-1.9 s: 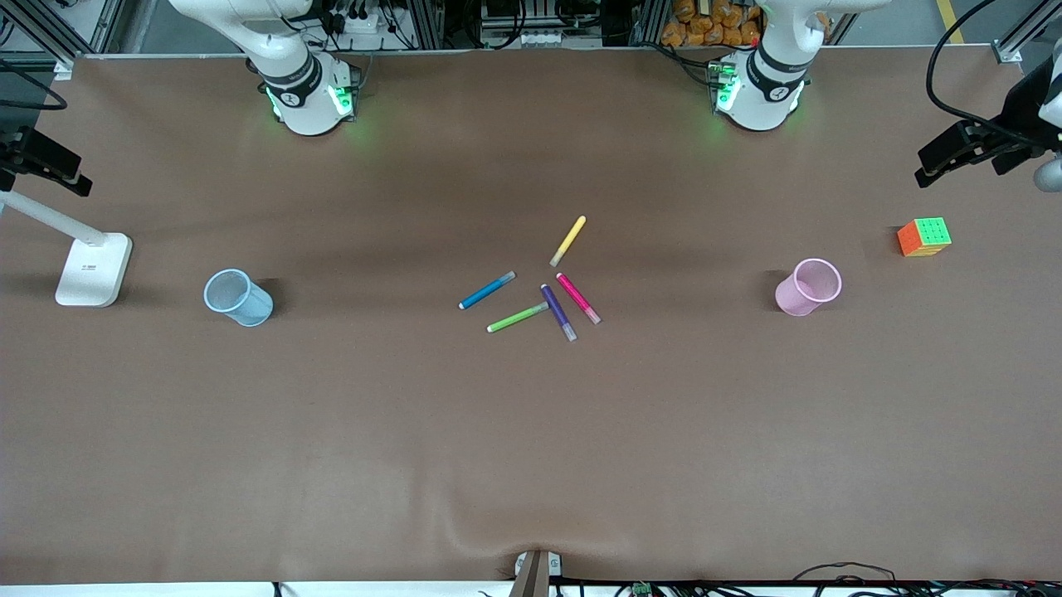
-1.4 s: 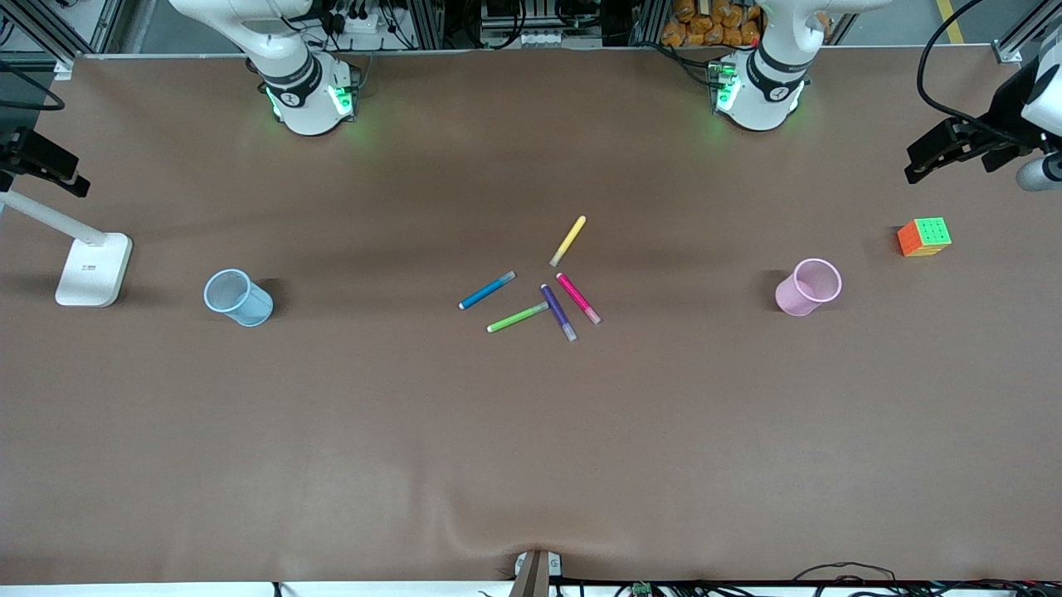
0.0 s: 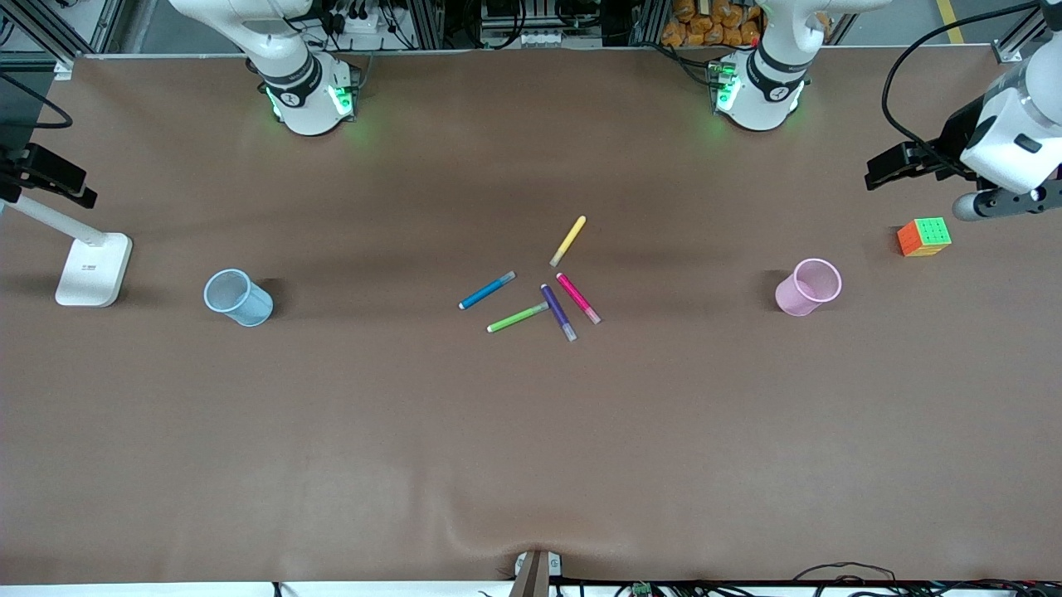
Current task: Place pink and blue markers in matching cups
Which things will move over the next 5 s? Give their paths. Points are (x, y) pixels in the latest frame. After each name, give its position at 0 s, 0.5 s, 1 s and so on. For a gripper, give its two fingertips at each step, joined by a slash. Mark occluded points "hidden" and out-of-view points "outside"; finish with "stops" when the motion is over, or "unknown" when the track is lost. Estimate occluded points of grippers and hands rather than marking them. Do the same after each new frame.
robot's left gripper: (873, 187)/(937, 176) (850, 186)/(913, 175) (822, 184)/(883, 171) (791, 182)/(852, 167) (762, 199)/(821, 182) (731, 234)/(785, 215) (721, 253)/(771, 230) (683, 275)/(727, 249) (644, 281)/(683, 254) (619, 287)/(655, 259) (613, 299)/(646, 271)
robot's right gripper: (20, 197)/(91, 202) (20, 197)/(90, 202) (21, 198)/(91, 203) (24, 201)/(94, 207) (32, 215)/(101, 222) (49, 242)/(117, 250) (66, 246)/(131, 256) (111, 238)/(167, 252) (149, 227)/(203, 247) (196, 234)/(243, 261) (269, 229)/(308, 264)

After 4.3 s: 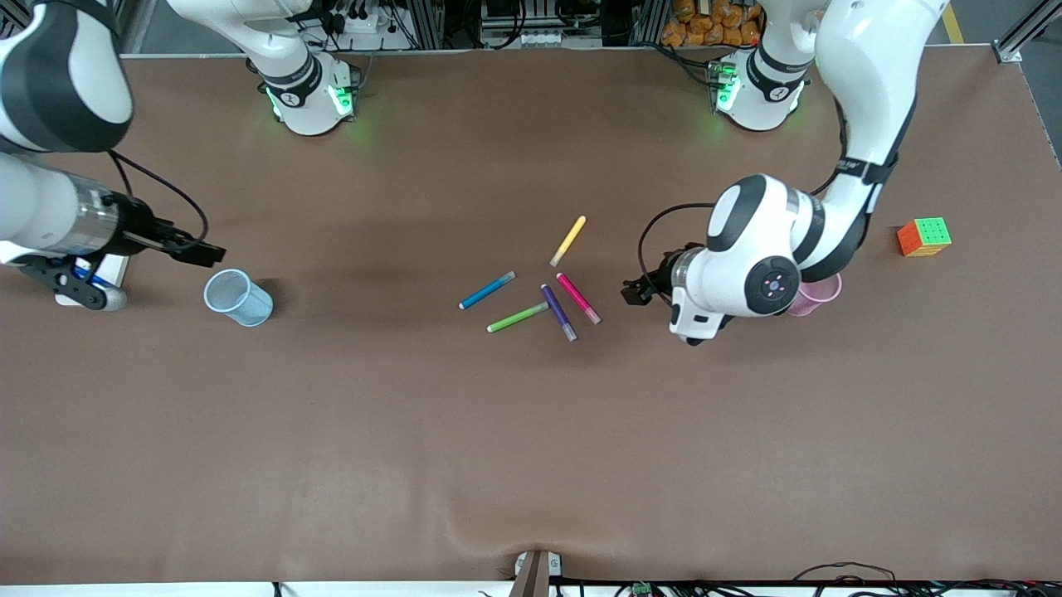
pink marker: (577, 298) (577, 298) (577, 298) (577, 298) (577, 298) (578, 299) (601, 300) (624, 302) (651, 304) (714, 308) (776, 302)
robot's left gripper: (629, 284)/(666, 257) (615, 294)/(649, 266) (598, 305)/(629, 277) (578, 307)/(599, 284) (573, 310)/(586, 293) (576, 306)/(583, 298) (582, 310)/(587, 304) (617, 314)/(622, 307) (657, 312)/(662, 305) (716, 318)/(722, 311) (791, 313)/(799, 308)
robot's right gripper: (171, 229)/(220, 254) (245, 228)/(288, 260) (329, 224)/(363, 260) (389, 220)/(416, 259) (440, 233)/(462, 270) (466, 249)/(482, 287) (483, 264)/(498, 299) (496, 266)/(507, 289) (504, 276)/(506, 281) stops

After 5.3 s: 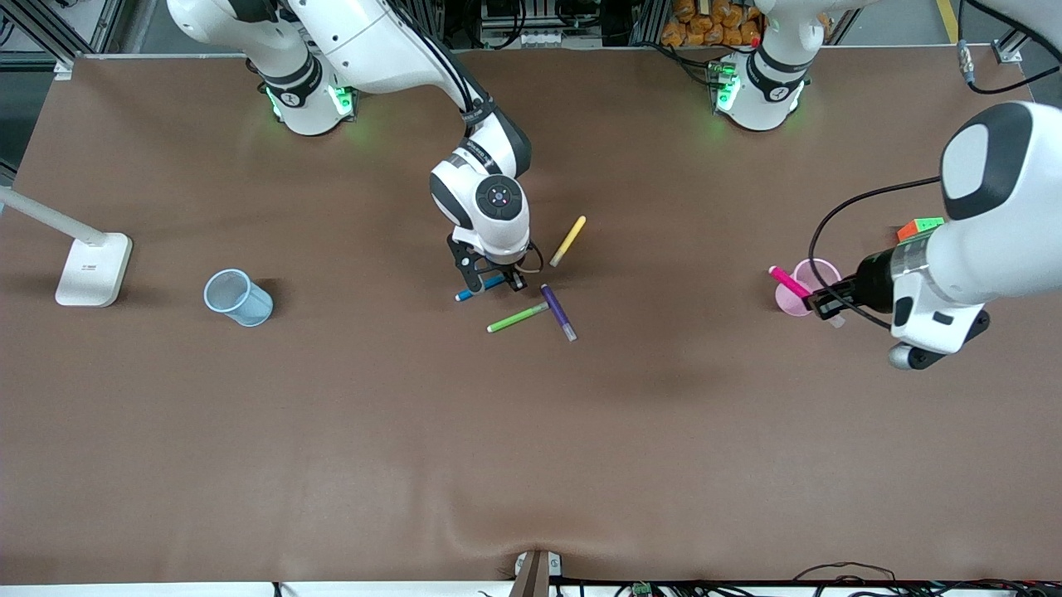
pink marker: (806, 295) (835, 285) (851, 275) (868, 268) (870, 271) (871, 280) (858, 281) (849, 282) (843, 284) (837, 287) (830, 289)
blue marker: (484, 285) (429, 275) hidden (246, 274) (240, 277) (237, 281) (239, 286) (239, 289) stops
robot's left gripper: (811, 304)/(819, 299) (845, 295)/(854, 290) (853, 281)/(862, 277) (872, 275)/(882, 271) (874, 280)/(885, 277) (875, 287)/(885, 285) (859, 286)/(868, 283) (856, 286)/(865, 283) (849, 290)/(857, 287) (840, 291)/(847, 289) (832, 292)/(839, 290)
robot's right gripper: (506, 272)/(509, 279) (454, 260)/(458, 268) (362, 239)/(369, 246) (284, 231)/(292, 237) (234, 233)/(242, 238) (239, 236)/(246, 241) (238, 243)/(245, 248) (215, 241)/(245, 262) (164, 248)/(205, 274) (88, 255)/(140, 281) (66, 236)/(123, 260)

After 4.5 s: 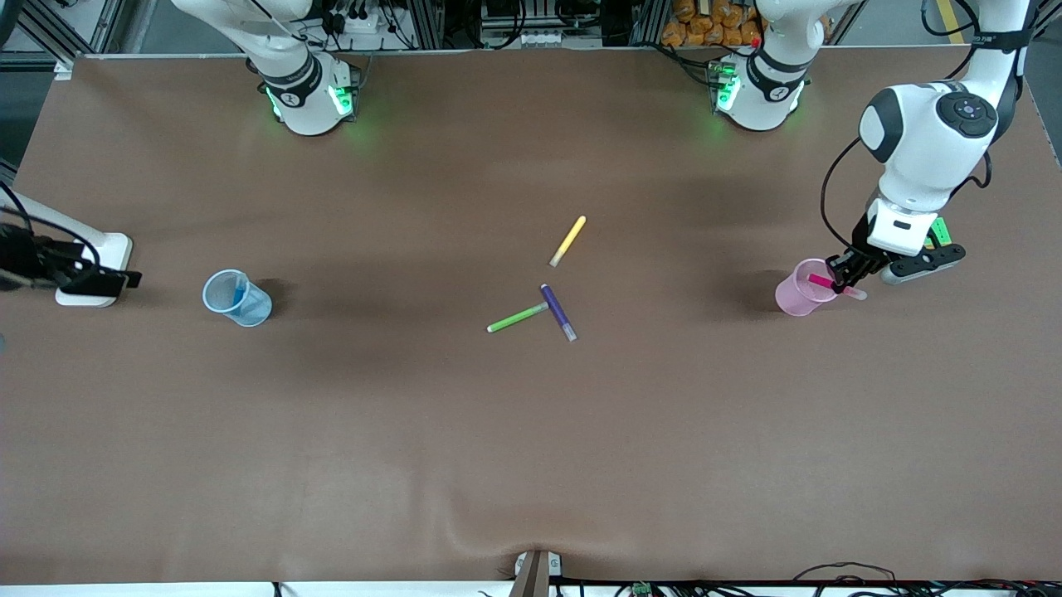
robot's left gripper: (839, 291)/(847, 289) (831, 292)/(838, 290) (823, 295)/(830, 292) (815, 296)/(834, 290) (811, 299)/(848, 286) (831, 311)/(871, 296) (865, 291)/(911, 274) (913, 258)/(970, 244) (943, 228)/(1006, 214) (956, 209)/(1024, 196) (939, 183)/(1009, 173)
robot's right gripper: (85, 253)/(138, 279) (62, 230)/(120, 254) (25, 198)/(89, 209) (42, 178)/(108, 180) stops

